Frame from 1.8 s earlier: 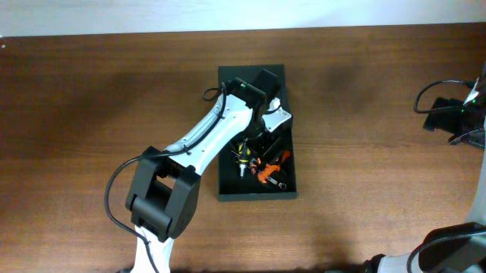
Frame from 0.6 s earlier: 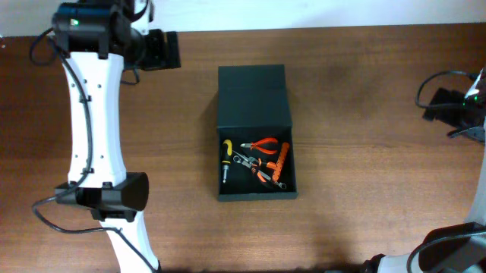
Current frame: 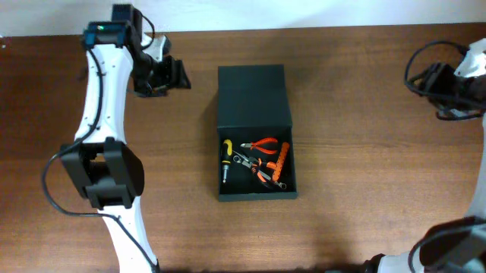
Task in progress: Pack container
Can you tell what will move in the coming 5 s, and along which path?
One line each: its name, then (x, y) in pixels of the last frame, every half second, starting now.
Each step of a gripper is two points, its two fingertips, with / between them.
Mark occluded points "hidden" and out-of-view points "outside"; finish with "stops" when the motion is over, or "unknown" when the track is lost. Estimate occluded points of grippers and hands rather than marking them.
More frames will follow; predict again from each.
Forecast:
dark green box with hinged lid: (256, 133) (256, 133) (256, 133) (256, 133) (256, 133) (256, 133) (256, 130) (255, 127) (255, 125) (254, 123) (256, 136)
robot's left gripper: (171, 93)/(187, 88) (180, 100)/(180, 100) (193, 112)/(193, 112) (206, 112)/(206, 112) (209, 115)/(209, 115) (214, 121)/(214, 121) (222, 121)/(222, 121) (224, 112)/(224, 112) (221, 105)/(221, 105) stops
robot's right gripper: (407, 83)/(421, 94) (326, 106)/(326, 106) (309, 102)/(309, 102) (300, 110)/(300, 110) (292, 112)/(292, 112) (290, 112)/(290, 112) (288, 105)/(288, 105) (286, 96)/(286, 96) (288, 81)/(288, 81) (290, 75)/(290, 75) (299, 85)/(299, 85)

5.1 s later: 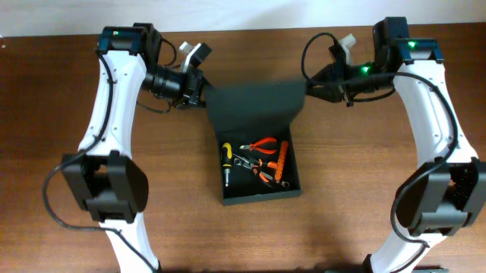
dark green box with hinged lid: (257, 140) (259, 165) stops
robot's left gripper: (227, 102)/(227, 102) (237, 112)/(237, 112) (183, 118)/(183, 118) (141, 117)/(141, 117) (151, 166)/(151, 166) (136, 182)/(174, 170) stops
robot's right gripper: (301, 90)/(301, 90) (308, 105)/(308, 105) (380, 114)/(381, 114) (408, 161)/(418, 162) (402, 179)/(422, 183) (384, 168)/(436, 177) (381, 194)/(431, 206) (390, 185)/(441, 199) (390, 184)/(440, 198) (401, 116)/(452, 129) (384, 116)/(428, 119)

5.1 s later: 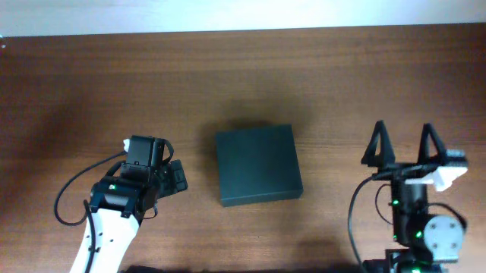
robot's left gripper: (136, 184)/(175, 172) (136, 184)/(175, 172) (136, 184)/(175, 172) (136, 184)/(175, 172) (136, 184)/(175, 172) (136, 184)/(175, 172) (136, 184)/(175, 172) (135, 184)/(174, 171) (122, 163)/(166, 154) (119, 150)/(167, 151) (110, 159)/(161, 161)
robot's right gripper: (380, 123)/(424, 125) (375, 142)/(417, 143) (372, 151)/(412, 150) (357, 156)/(394, 158) (353, 161)/(389, 164) stops

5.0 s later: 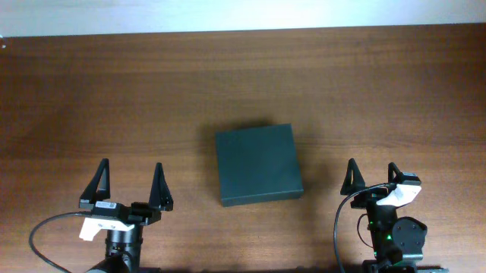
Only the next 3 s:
robot's left gripper: (110, 159)/(161, 161) (113, 158)/(162, 158) (125, 161)/(169, 161) (134, 169)/(174, 169) stops

